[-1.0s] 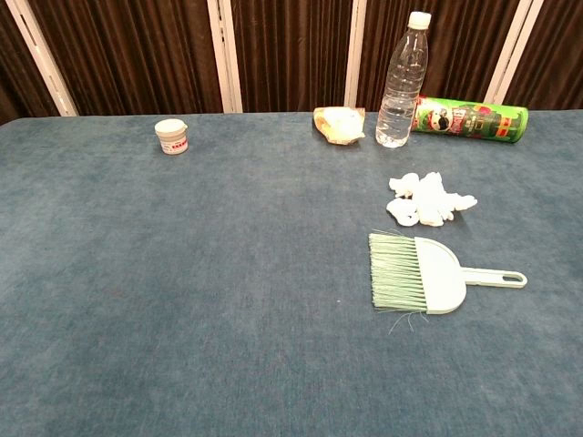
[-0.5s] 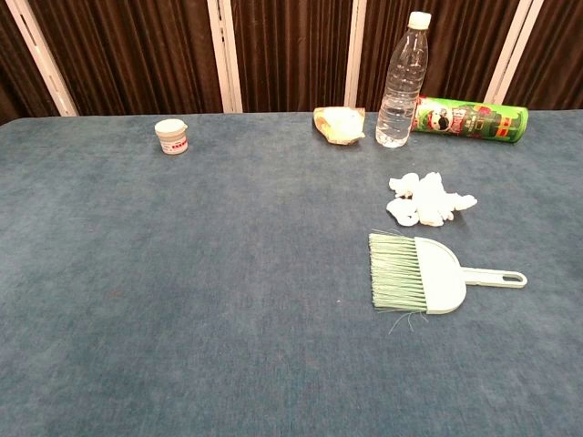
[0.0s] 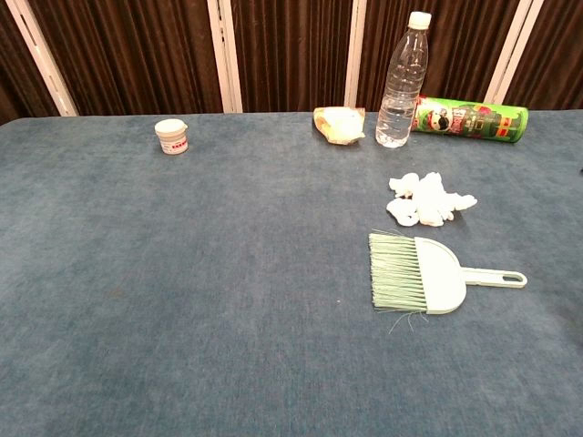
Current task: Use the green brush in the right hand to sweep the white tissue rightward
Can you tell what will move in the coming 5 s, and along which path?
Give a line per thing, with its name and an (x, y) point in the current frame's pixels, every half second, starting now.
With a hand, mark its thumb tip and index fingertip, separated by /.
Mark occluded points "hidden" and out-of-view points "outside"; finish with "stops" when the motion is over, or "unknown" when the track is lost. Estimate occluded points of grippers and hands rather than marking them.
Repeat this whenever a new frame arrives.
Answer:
light green hand brush: (428, 275) (428, 275) (428, 275) (428, 275) (429, 271) (425, 252) (432, 210) (428, 178) (405, 156) (406, 158) (448, 164)
small crumpled white tissue: (408, 211) (408, 211) (408, 211) (408, 211) (408, 211) (408, 211) (408, 211) (408, 211) (408, 211) (410, 210) (430, 210)
right robot hand: (581, 250)/(580, 173) (554, 289)/(531, 250) (530, 291)/(518, 263) (510, 290)/(507, 269) (507, 290)/(508, 273) (507, 254)/(508, 236) (504, 183)/(505, 165) (479, 137)/(480, 117) (445, 108)/(447, 85) (445, 111)/(449, 92) (506, 126)/(510, 110)

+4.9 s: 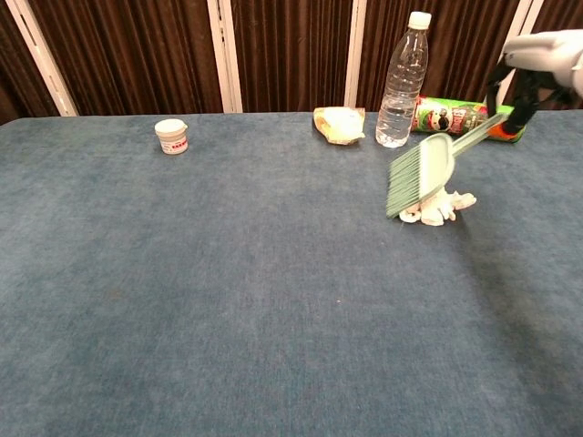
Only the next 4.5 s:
light green hand brush: (431, 168) (516, 148) (454, 112) (436, 158) (496, 165) (567, 155) (530, 155) (459, 202) (429, 272) (454, 286)
large crumpled white tissue: (436, 197) (466, 188) (470, 187) (470, 187) (489, 190) (529, 191) (541, 190) stops
small crumpled white tissue: (416, 210) (486, 208) (494, 208) (494, 208) (513, 213) (524, 218) stops
right robot hand: (486, 130)/(492, 115) (581, 110)/(581, 91) (504, 56)/(507, 36) (480, 110)/(484, 92) (553, 117)/(558, 98) outside outside (514, 137)/(513, 117) (508, 213)/(487, 176) (575, 231)/(526, 165)

